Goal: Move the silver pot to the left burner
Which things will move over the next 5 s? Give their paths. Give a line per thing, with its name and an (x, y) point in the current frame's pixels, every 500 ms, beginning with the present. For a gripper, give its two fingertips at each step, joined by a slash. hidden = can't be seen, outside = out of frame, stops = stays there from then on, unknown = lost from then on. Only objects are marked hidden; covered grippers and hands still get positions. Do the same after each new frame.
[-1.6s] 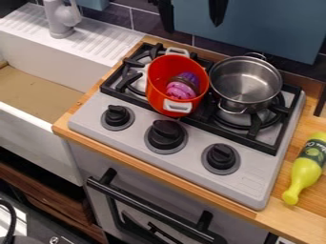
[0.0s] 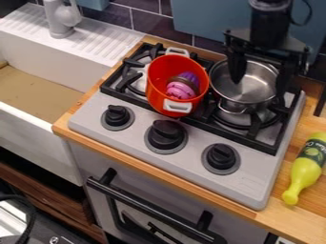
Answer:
silver pot: (245, 85) (245, 85) (244, 87) (246, 90) (258, 95) (266, 92) (256, 68) (216, 31) (158, 17) (121, 17) (108, 21)
black robot gripper: (236, 84)/(280, 96) (247, 92)/(285, 107) (259, 103)/(280, 113) (272, 111)/(279, 116) (288, 111)/(296, 115) (299, 100)/(306, 104) (290, 74)/(298, 79) (249, 33)/(257, 36) (187, 15)/(195, 18) (146, 15)/(153, 18) (132, 24)/(137, 26)

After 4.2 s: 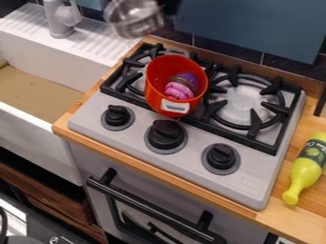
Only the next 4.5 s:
silver pot: (135, 16) (112, 17) (110, 26) (113, 35) (113, 44) (115, 56) (119, 61) (120, 63) (121, 62) (123, 61)
black robot gripper: (162, 11)/(170, 14) (136, 18)/(142, 20) (133, 30)/(139, 31) (136, 38)/(142, 40) (136, 47)/(142, 49) (138, 59)/(144, 60) (142, 62)/(147, 64) (142, 63)/(151, 64) (137, 56)/(160, 56) (132, 50)/(168, 50)

